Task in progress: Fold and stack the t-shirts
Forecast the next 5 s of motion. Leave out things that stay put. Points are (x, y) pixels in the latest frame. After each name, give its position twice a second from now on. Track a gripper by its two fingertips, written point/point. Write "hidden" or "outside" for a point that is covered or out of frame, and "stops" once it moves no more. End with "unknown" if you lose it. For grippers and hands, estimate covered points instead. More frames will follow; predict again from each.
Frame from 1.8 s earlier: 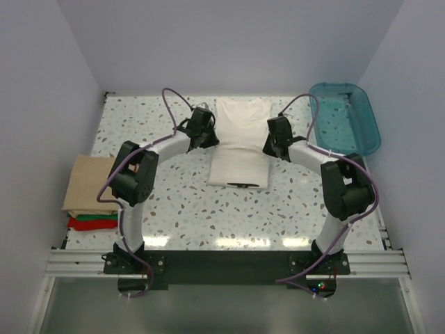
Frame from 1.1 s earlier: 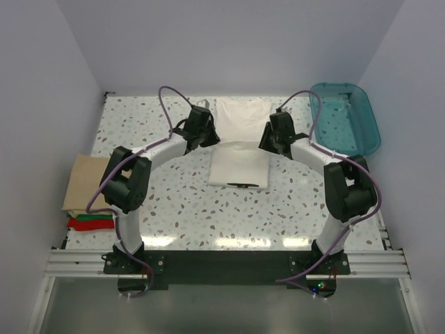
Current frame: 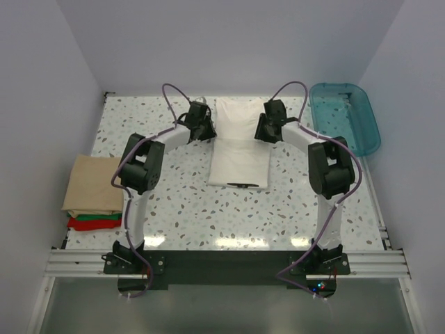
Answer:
robot's left gripper: (212, 135)/(216, 134) (216, 125)/(218, 125) (221, 141)/(222, 141) (219, 142)/(219, 142) (214, 147)/(214, 147) (206, 149)/(212, 147) (196, 163)/(206, 160) (196, 178)/(206, 175) (205, 183)/(213, 180) (208, 182)/(215, 180) (213, 184)/(213, 184)
robot's right gripper: (257, 137)/(265, 139) (256, 134)/(264, 136) (248, 144)/(256, 145) (251, 143)/(260, 145) (250, 144)/(259, 146) (249, 144)/(263, 145) (261, 146)/(275, 150) (263, 185)/(275, 189) (261, 186)/(271, 192) (259, 184)/(266, 189) (262, 188)/(263, 188)

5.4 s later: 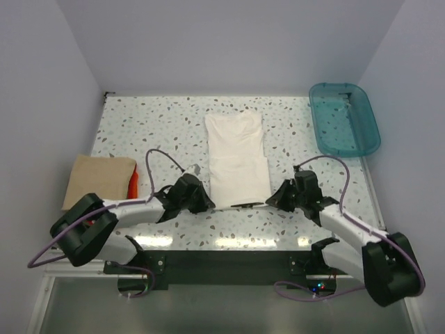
white t-shirt with black print: (238, 161) (239, 166) (239, 165) (236, 156) (235, 147) stops
robot's left gripper: (213, 204)/(213, 204) (213, 217)/(213, 217) (213, 175)/(213, 175) (211, 137)/(211, 137) (205, 122)/(214, 117) (202, 121)/(207, 118) (216, 144)/(216, 144) (210, 155)/(213, 153) (198, 137)/(210, 132) (204, 145)/(215, 140) (217, 147)/(221, 145)
robot's right gripper: (267, 201)/(268, 202) (274, 215)/(275, 216) (272, 182)/(273, 183) (261, 142)/(261, 143) (253, 125)/(260, 128) (259, 129)/(270, 134) (246, 145)/(255, 148) (247, 150)/(257, 153) (247, 144)/(257, 147) (250, 139)/(260, 142) (253, 137)/(263, 141)

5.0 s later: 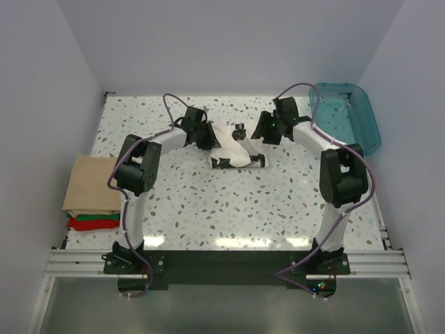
white t-shirt with black print: (238, 146) (210, 139) (158, 142) (122, 144) (111, 139) (106, 157) (102, 177) (97, 180) (89, 182) (86, 183) (86, 183)
robot's left gripper: (217, 147)/(220, 146) (189, 133)/(190, 132) (139, 128)/(141, 126) (111, 124)/(113, 122) (94, 116)/(95, 114) (79, 129)/(80, 126) (83, 183)/(96, 163) (85, 181)/(99, 158) (91, 180)/(104, 159) (111, 179)/(126, 163) (180, 171)/(201, 168)
robot's right gripper: (253, 137)/(263, 141) (256, 143)/(266, 147) (252, 147)/(263, 150) (250, 150)/(261, 153) (250, 147)/(261, 149) (246, 149)/(258, 151) (241, 170)/(254, 169) (240, 175)/(253, 175) (233, 179)/(247, 177) (235, 177)/(249, 175) (247, 168)/(263, 166)

